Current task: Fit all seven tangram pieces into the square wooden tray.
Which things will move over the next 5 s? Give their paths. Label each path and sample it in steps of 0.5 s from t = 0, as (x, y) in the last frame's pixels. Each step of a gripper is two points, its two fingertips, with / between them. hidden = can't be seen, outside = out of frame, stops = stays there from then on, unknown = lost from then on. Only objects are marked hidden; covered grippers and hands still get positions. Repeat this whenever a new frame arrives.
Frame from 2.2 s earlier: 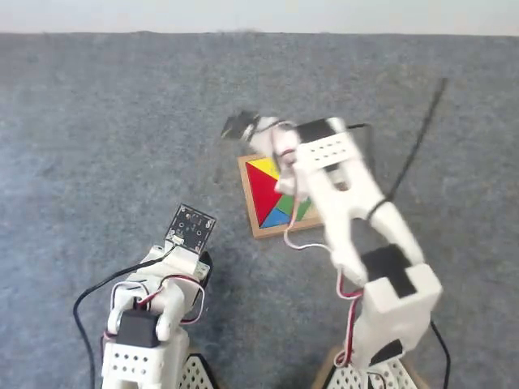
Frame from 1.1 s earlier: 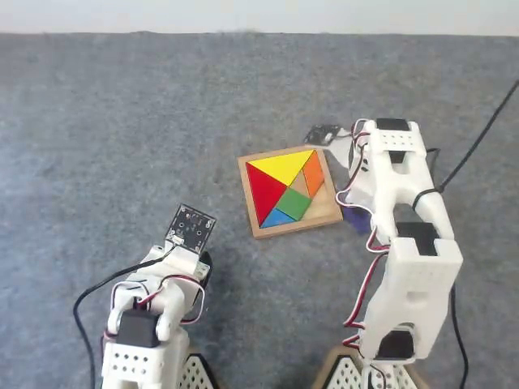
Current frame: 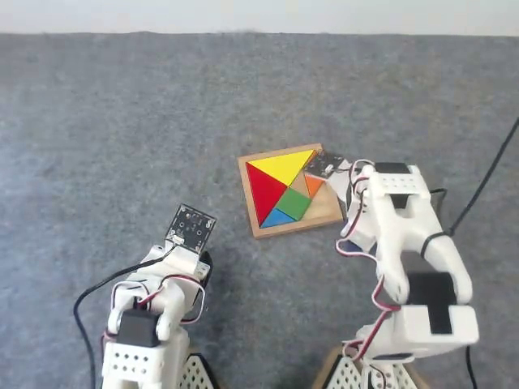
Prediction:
purple triangle piece: (358, 241) hidden hidden hidden (362, 239) (362, 239) hidden hidden hidden (350, 174) (348, 177)
right gripper: (368, 241)/(376, 228) (361, 241)/(373, 228) (355, 241)/(369, 228) (351, 239)/(370, 228) (350, 237)/(373, 229) (351, 229)/(371, 220) (350, 211)/(368, 199) (346, 194)/(366, 185) (342, 177)/(364, 172) (338, 167)/(362, 165) (336, 171)/(360, 168)

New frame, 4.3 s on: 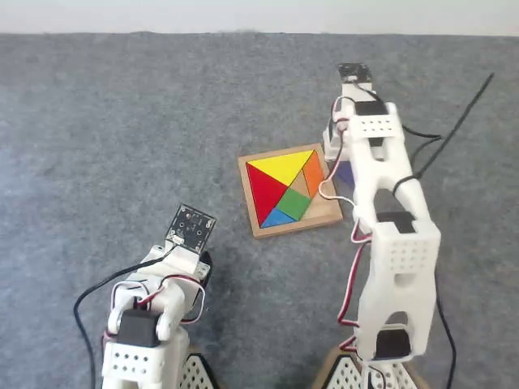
square wooden tangram tray: (289, 190) (289, 191) (288, 191) (283, 192) (279, 192) stops
purple triangle piece: (350, 173) (349, 176) (347, 179) (345, 185) (344, 192) (343, 196) (344, 197) (345, 198) hidden (298, 196) (298, 213)
right gripper: (339, 166)/(362, 164) (337, 169)/(361, 167) (335, 173)/(359, 169) (333, 179)/(356, 174) (332, 188)/(353, 180) (331, 194)/(352, 184) (333, 195)/(353, 185) (334, 197)/(354, 186) (307, 208)/(324, 194) (307, 207)/(306, 186) (309, 219)/(298, 202)

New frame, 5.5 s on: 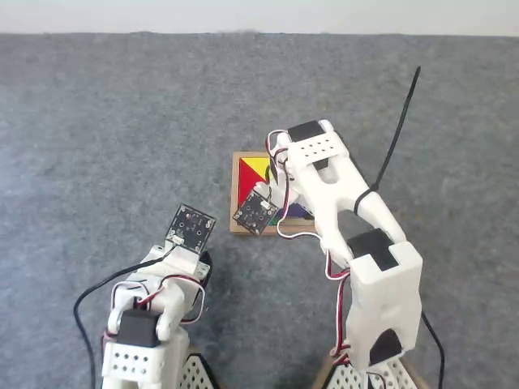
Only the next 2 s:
right gripper: (311, 217)/(298, 200) (311, 203)/(300, 183) (335, 185)/(351, 169) (353, 219)/(368, 209) (372, 254)/(385, 250)

